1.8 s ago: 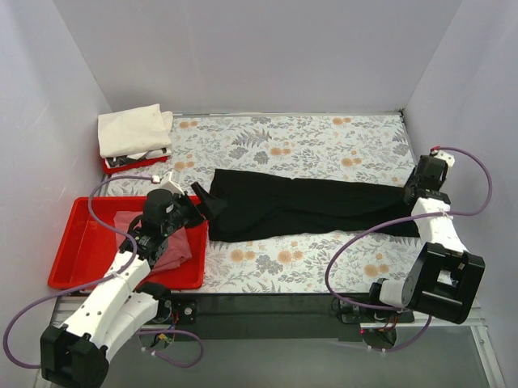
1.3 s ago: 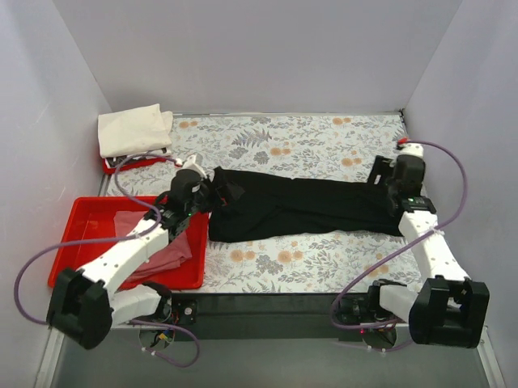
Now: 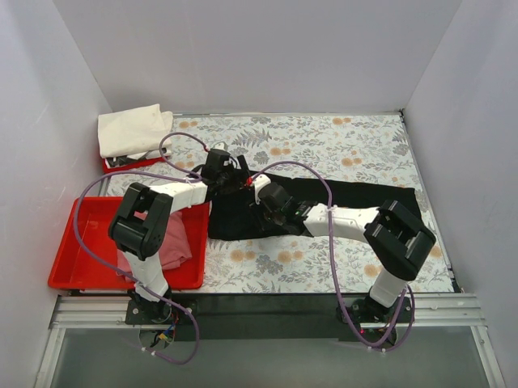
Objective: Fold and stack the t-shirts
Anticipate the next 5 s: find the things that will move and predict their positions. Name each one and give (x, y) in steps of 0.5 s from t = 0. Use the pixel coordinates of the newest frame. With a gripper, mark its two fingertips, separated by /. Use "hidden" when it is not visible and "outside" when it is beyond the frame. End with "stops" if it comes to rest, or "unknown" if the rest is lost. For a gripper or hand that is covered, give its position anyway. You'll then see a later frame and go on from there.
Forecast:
robot's right gripper: (254, 222)/(261, 217) (258, 224)/(264, 220) (259, 227)/(264, 223) (257, 226)/(263, 222) (254, 225)/(261, 220) (258, 221)/(258, 221) (262, 216)/(262, 216) (270, 223)/(270, 223) (274, 231)/(279, 228) (264, 229)/(273, 224) (263, 226)/(270, 222)

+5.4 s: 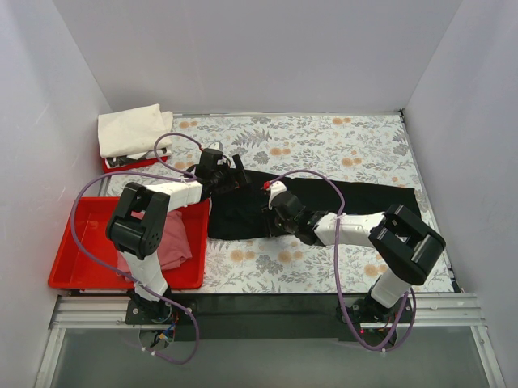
black t-shirt: (302, 207) (302, 207) (302, 207) (302, 207) (305, 206) (302, 196) (297, 184) (296, 182) (296, 183) (294, 186) (291, 189)
robot's left gripper: (228, 189)/(247, 181) (228, 189)/(247, 181) (228, 189)/(247, 181) (228, 189)/(247, 182) (228, 188)/(248, 181) (234, 171)/(254, 164) (237, 147)/(257, 141) (226, 162)/(247, 155) (237, 180)/(257, 174) (241, 166)/(260, 159) (240, 157)/(259, 150)
robot's right gripper: (262, 228)/(266, 226) (257, 228)/(262, 226) (258, 226)/(258, 226) (265, 229)/(265, 229) (279, 235)/(287, 231) (322, 203)/(336, 203) (343, 211)/(356, 212) (343, 210)/(355, 211) (351, 207)/(364, 209) (336, 216)/(348, 217) (309, 224)/(320, 223)

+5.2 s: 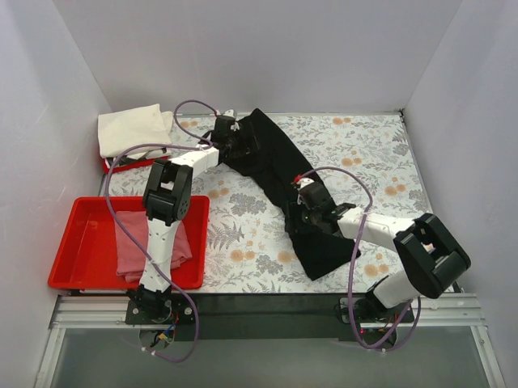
black t-shirt: (290, 190) (278, 202) (278, 202) (278, 202) (278, 202) (278, 202) (278, 202) (278, 202) (277, 203) stops
robot's left gripper: (239, 154)/(258, 148) (239, 144)/(259, 140) (240, 141)/(260, 137) (251, 176)/(271, 172) (249, 177)/(268, 172) (249, 177)/(268, 172) (249, 176)/(269, 172) (249, 176)/(269, 172) (251, 172)/(271, 168) (250, 172)/(271, 168) (246, 173)/(266, 169)
robot's right gripper: (287, 230)/(297, 228) (262, 256)/(272, 251) (273, 260)/(283, 253) (267, 280)/(277, 272) (271, 279)/(278, 274) (276, 276)/(281, 273) (275, 276)/(280, 272) (277, 273)/(277, 273) (275, 282)/(275, 282) (274, 292)/(274, 292) (275, 269)/(287, 261)

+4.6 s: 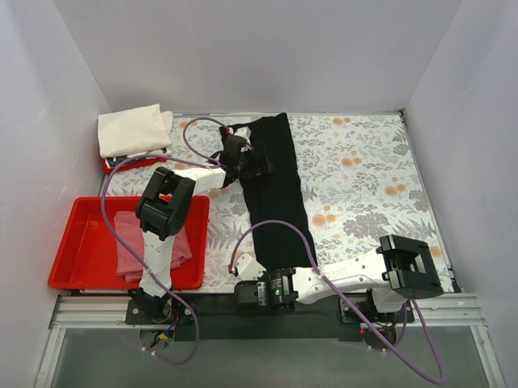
robot's left gripper: (250, 172)/(270, 168) (243, 173)/(264, 169) (243, 170)/(264, 166) (248, 164)/(268, 161) (257, 160)/(277, 159) (263, 162)/(284, 162) (255, 165)/(278, 167) (241, 226)/(264, 226) (238, 267)/(260, 267) (247, 280)/(264, 281) (251, 289)/(262, 289)
robot's right gripper: (271, 295)/(275, 290) (286, 253)/(299, 247) (292, 227)/(304, 222) (286, 233)/(296, 228) (281, 230)/(291, 226) (287, 235)/(297, 231) (297, 243)/(309, 238) (302, 262)/(319, 256) (304, 292)/(322, 286) (304, 289)/(319, 286) (305, 288)/(316, 285)

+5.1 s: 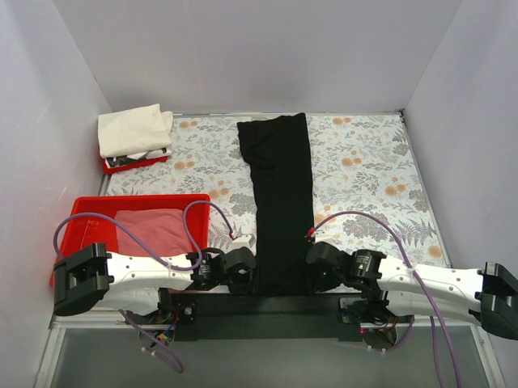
black t-shirt: (282, 203) (282, 205) (283, 207) (283, 203) (282, 189) (282, 179) (282, 173) stops
robot's left gripper: (252, 290)/(261, 290) (257, 294)/(257, 294) (263, 303)/(263, 303) (269, 280)/(269, 280) (266, 237)/(266, 237) (260, 196)/(260, 196) (260, 184)/(260, 184) (258, 176)/(262, 175) (247, 166)/(263, 162) (248, 207)/(264, 203) (258, 217)/(273, 212)
robot's right gripper: (306, 288)/(315, 285) (308, 287)/(308, 287) (312, 296)/(312, 296) (309, 270)/(309, 270) (307, 231)/(307, 231) (301, 193)/(301, 193) (304, 180)/(304, 180) (304, 171)/(307, 170) (304, 154)/(319, 151) (308, 202)/(325, 199) (312, 210)/(328, 209)

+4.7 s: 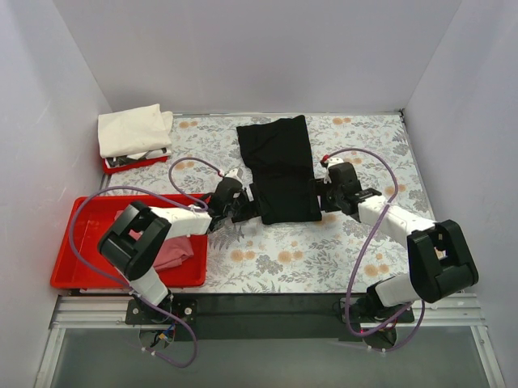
black t-shirt: (282, 169) (282, 169) (282, 171) (283, 186) (283, 211) (279, 234) (279, 246) (277, 245) (274, 240) (273, 236) (273, 233)
robot's left gripper: (252, 214)/(267, 210) (261, 218)/(276, 214) (270, 220)/(270, 220) (265, 235)/(265, 235) (260, 257)/(260, 257) (255, 279)/(255, 279) (251, 294)/(251, 294) (260, 263)/(260, 263) (257, 234)/(257, 234) (250, 222)/(250, 222) (236, 208)/(251, 207)
robot's right gripper: (311, 206)/(328, 204) (310, 212)/(324, 211) (312, 216)/(313, 216) (315, 227)/(315, 227) (313, 255)/(313, 255) (315, 272)/(315, 272) (309, 281)/(309, 281) (303, 261)/(303, 261) (302, 230)/(302, 230) (300, 214)/(300, 214) (296, 208)/(304, 205)

